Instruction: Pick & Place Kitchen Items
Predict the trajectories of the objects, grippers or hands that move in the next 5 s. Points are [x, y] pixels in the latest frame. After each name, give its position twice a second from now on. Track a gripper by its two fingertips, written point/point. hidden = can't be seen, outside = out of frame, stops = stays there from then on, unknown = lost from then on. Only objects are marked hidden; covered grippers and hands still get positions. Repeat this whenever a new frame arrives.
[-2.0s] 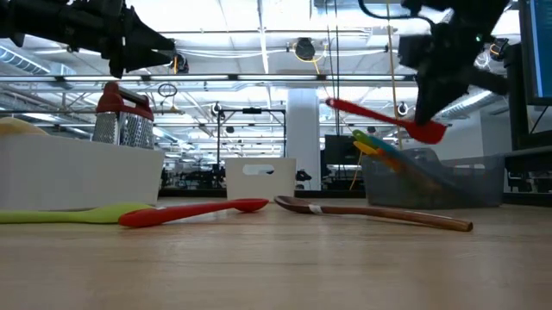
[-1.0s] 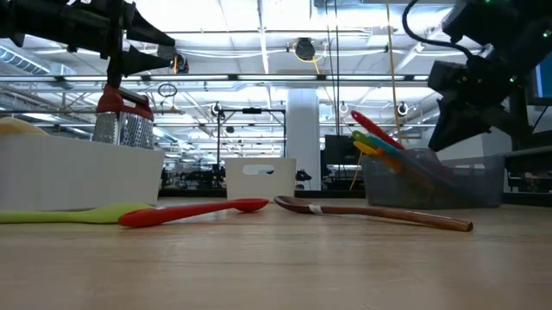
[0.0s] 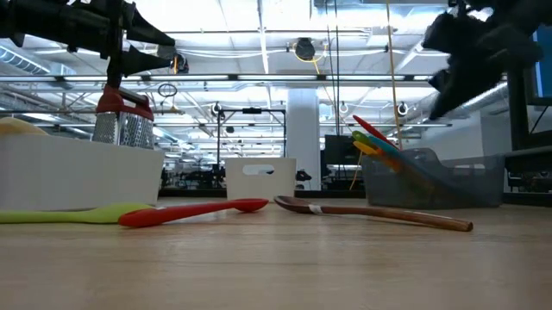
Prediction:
translucent gray bin: [432, 180] [426, 180] [420, 180] [415, 179] stops
robot's left gripper: [172, 62]/[175, 41] [172, 61]/[175, 43] [172, 60]/[175, 43] [172, 60]/[175, 43] [172, 61]/[175, 42] [172, 60]/[175, 41] [172, 61]/[175, 45] [170, 70]/[173, 58] [167, 74]/[171, 66] stops
robot's right gripper: [428, 118]/[428, 118] [513, 164]/[513, 164] [492, 175]/[492, 175] [477, 172]/[477, 172] [467, 118]/[467, 118] [395, 36]/[395, 36] [373, 49]/[373, 49] [367, 80]/[367, 84] [380, 95]/[384, 115] [377, 136]/[386, 153] [377, 205]/[387, 210]

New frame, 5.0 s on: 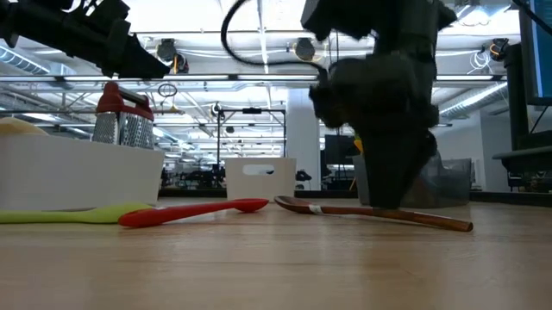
wooden spoon: [372, 212] [373, 212] [370, 211] hidden hidden hidden hidden hidden hidden [275, 90] [273, 105]
red silicone spoon: [192, 211] [192, 211] [180, 212] stops
robot's right gripper: [377, 205]/[387, 210] [437, 264]/[440, 258] [425, 249]/[427, 248] [361, 174]/[363, 175] [259, 71]/[260, 74] outside outside outside [255, 43]/[255, 46] [276, 74]/[277, 77] [272, 93]/[273, 95]

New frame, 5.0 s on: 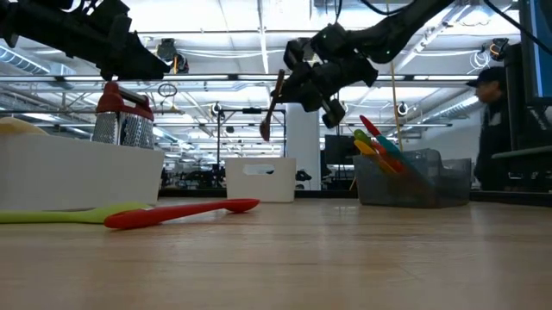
wooden spoon: [273, 105] [267, 129] [266, 144] [271, 165] [273, 174] stops
robot's left gripper: [165, 75]/[171, 68] [165, 75]/[171, 68] [165, 75]/[171, 68] [165, 75]/[171, 68] [165, 75]/[171, 68] [165, 75]/[172, 65] [168, 60]/[174, 47] [168, 53]/[175, 39] [172, 43]/[177, 28] [198, 35]/[205, 21] [216, 39]/[225, 24]
robot's right gripper: [272, 93]/[273, 95] [266, 117]/[268, 120] [264, 129]/[266, 132] [264, 131]/[268, 138] [259, 107]/[262, 118] [262, 33]/[262, 39] [291, 2]/[291, 2] outside [353, 4]/[353, 4] [391, 19]/[391, 19] [415, 20]/[415, 20]

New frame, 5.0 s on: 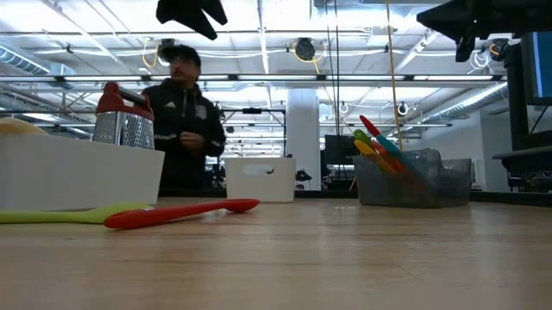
red silicone spoon: [180, 212] [180, 212] [180, 212] [180, 212] [180, 212] [180, 212] [180, 211] [180, 211] [249, 139] [292, 66] [292, 70]
robot's left gripper: [216, 39]/[225, 24] [206, 66]/[224, 46] [189, 102]/[217, 88] [208, 117]/[239, 103] [205, 164]/[239, 156] [184, 202]/[218, 201] [177, 226]/[205, 230] [195, 228]/[199, 229] [257, 152]/[259, 150] [309, 53]/[311, 50] [297, 71]/[299, 70]
robot's right gripper: [415, 20]/[415, 20] [424, 18]/[424, 18] [434, 23]/[434, 23] [434, 44]/[434, 45] stops

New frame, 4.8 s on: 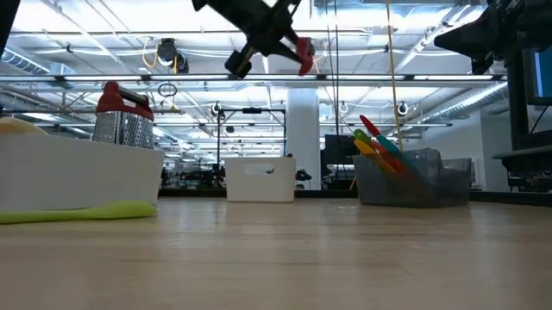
red silicone spoon: [304, 56] [273, 92] [267, 121] [268, 143] [269, 165] [266, 174] stops
robot's left gripper: [307, 56]/[308, 54] [277, 92]/[279, 90] [267, 122]/[268, 121] [272, 150]/[273, 149] [268, 154]/[273, 151] [268, 148]/[279, 140] [261, 69]/[271, 55] [217, 32]/[226, 12] outside outside [171, 14]/outside

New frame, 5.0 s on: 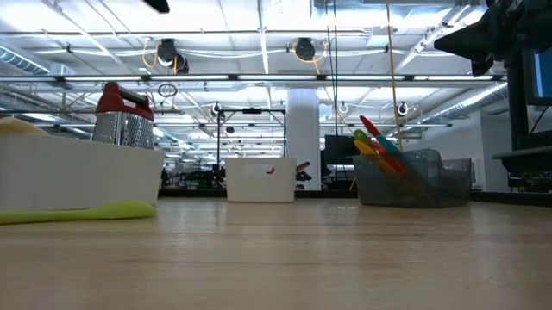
green silicone spoon: [78, 214] [78, 214] [78, 214] [78, 214] [78, 214] [78, 214] [78, 214] [76, 213] [87, 215] [96, 216] [97, 217]
robot's left gripper: [171, 14]/outside [104, 109]/[100, 93] [98, 141]/[80, 142] [59, 180]/[44, 198] [55, 196]/[43, 212] [67, 206]/[69, 205] [53, 221]/[52, 230] [60, 224]/[62, 227] [72, 216]/[72, 216] [121, 198]/[121, 198] [135, 162]/[137, 159]

